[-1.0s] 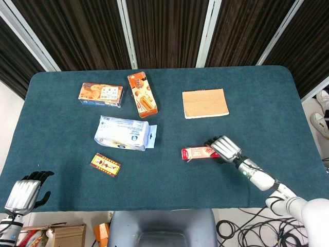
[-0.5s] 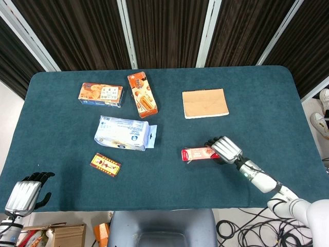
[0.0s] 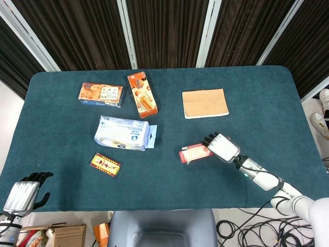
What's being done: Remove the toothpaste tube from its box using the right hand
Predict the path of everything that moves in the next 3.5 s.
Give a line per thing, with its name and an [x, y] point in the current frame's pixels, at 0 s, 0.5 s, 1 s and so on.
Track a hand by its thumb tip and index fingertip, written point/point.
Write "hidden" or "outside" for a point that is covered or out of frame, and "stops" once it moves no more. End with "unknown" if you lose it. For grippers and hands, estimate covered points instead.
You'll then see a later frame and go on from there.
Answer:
red toothpaste box: [205, 150] [208, 142] [205, 138] [217, 131] [215, 137] stops
right robot hand: [215, 156]/[201, 143] [209, 148]/[199, 142] [205, 145]/[195, 138] [217, 137]/[209, 129] [226, 145]/[216, 129] [224, 148]/[218, 130] [224, 151]/[216, 130] [224, 153]/[216, 124]

